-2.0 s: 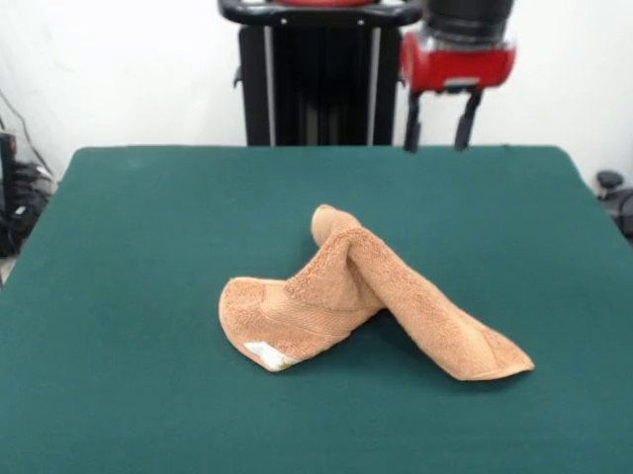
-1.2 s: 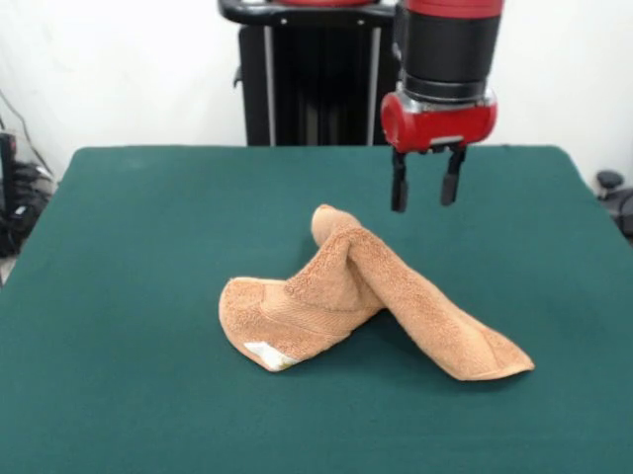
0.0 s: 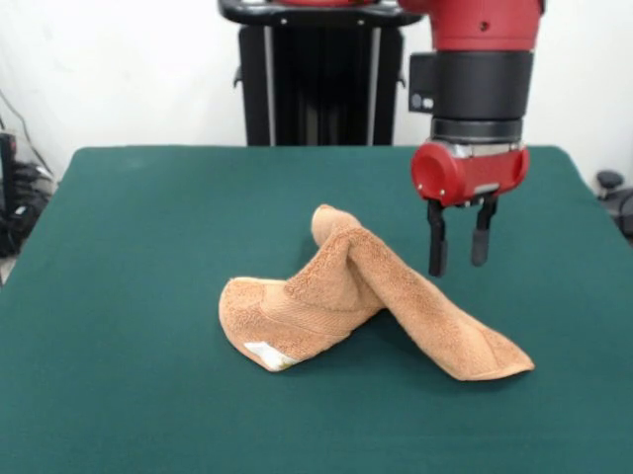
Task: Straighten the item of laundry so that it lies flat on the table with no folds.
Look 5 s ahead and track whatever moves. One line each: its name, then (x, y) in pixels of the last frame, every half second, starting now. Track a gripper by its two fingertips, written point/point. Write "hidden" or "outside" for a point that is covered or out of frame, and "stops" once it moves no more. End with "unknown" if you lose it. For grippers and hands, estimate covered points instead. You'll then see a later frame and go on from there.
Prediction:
orange towel: (364, 301) (364, 301) (364, 301) (363, 302) (361, 303) (358, 305) (355, 306) (355, 308) (354, 308) (357, 306) (378, 283)
gripper: (474, 270)/(443, 278) (473, 291)/(446, 300) (471, 296)/(447, 305) (466, 302)/(443, 313) (449, 310)/(426, 321) (442, 313)/(418, 324) (438, 319)/(412, 330) (437, 326)/(415, 334) (427, 332)/(425, 333) (435, 325)/(433, 326) (461, 279)/(459, 280)

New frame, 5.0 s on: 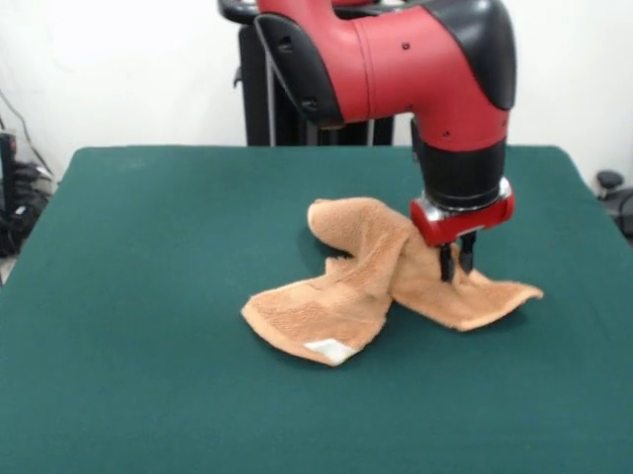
orange towel: (380, 280) (394, 257) (399, 244) (401, 242) (398, 244) (394, 248) (394, 248) (393, 249) (387, 253) (370, 269) (366, 273)
gripper: (464, 272)/(461, 273) (470, 241)/(468, 242) (471, 232)/(469, 233) (470, 230)/(468, 230) (485, 228)/(457, 238) (489, 225)/(459, 235) (500, 217)/(466, 226) (484, 202)/(450, 211) (429, 210)/(395, 218) (360, 230)/(321, 235) (320, 230)/(277, 233)

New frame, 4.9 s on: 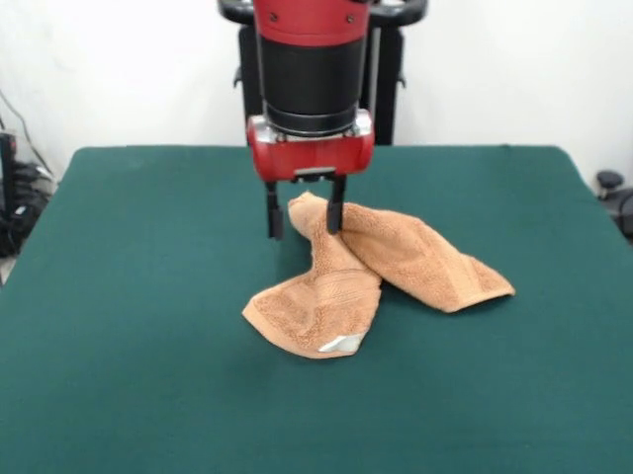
gripper: (326, 233)/(283, 237) (327, 217)/(280, 220) (321, 225)/(275, 229) (267, 237)/(223, 239) (251, 258)/(209, 261) (282, 278)/(242, 284) (314, 294)/(275, 301) (315, 311)/(278, 318) (319, 319)/(283, 328) (322, 325)/(286, 334) (302, 332)/(297, 333)

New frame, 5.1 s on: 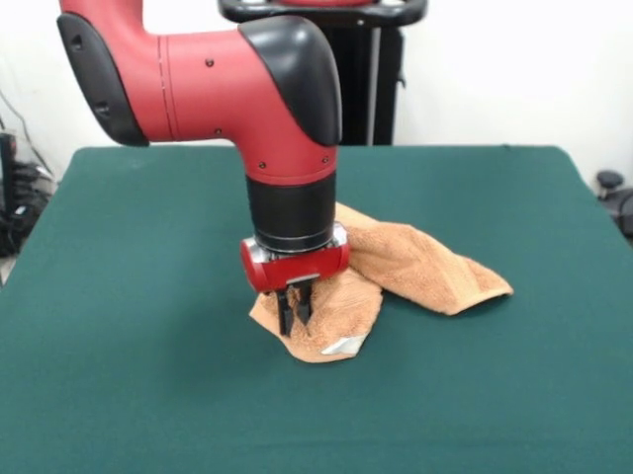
orange towel: (365, 276) (365, 276) (353, 276) (342, 271) (337, 268) (319, 272) (280, 283) (244, 292) (234, 304) stops
gripper: (300, 333)/(299, 333) (300, 333)/(299, 333) (276, 317)/(276, 317) (241, 286)/(240, 286) (237, 278)/(237, 278) (215, 276)/(215, 276) (163, 280)/(163, 280) (113, 281)/(113, 281) (132, 297)/(87, 299) (157, 300)/(111, 304) (208, 307)/(161, 313)

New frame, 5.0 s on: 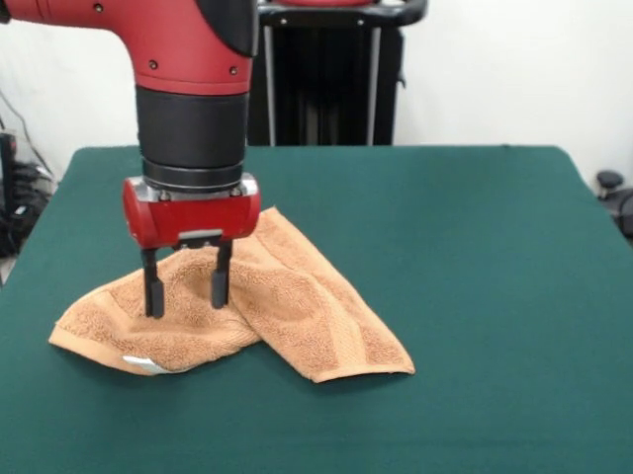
gripper: (214, 308)/(167, 314) (252, 315)/(207, 324) (258, 316)/(213, 325) (272, 315)/(227, 325) (326, 326)/(283, 340) (356, 338)/(317, 353) (360, 341)/(321, 356) (364, 342)/(326, 358) (398, 349)/(363, 365) (398, 360)/(398, 360) (396, 356)/(396, 356)

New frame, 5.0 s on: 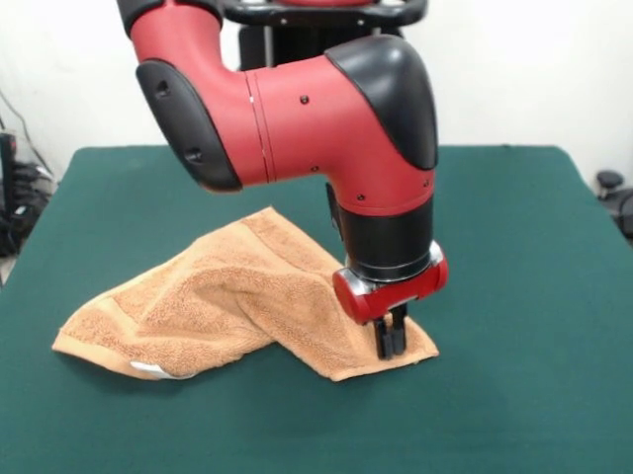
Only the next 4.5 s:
orange towel: (244, 305) (244, 305) (243, 305) (241, 303) (241, 303) (240, 303) (242, 302) (257, 299) (283, 297) (297, 291)
gripper: (397, 356)/(396, 356) (413, 347)/(378, 362) (407, 345)/(372, 359) (403, 343)/(369, 356) (394, 348)/(372, 356) (381, 352)/(381, 352) (385, 345)/(385, 345) (412, 320)/(412, 320) (448, 294)/(448, 294) (458, 248)/(458, 248)

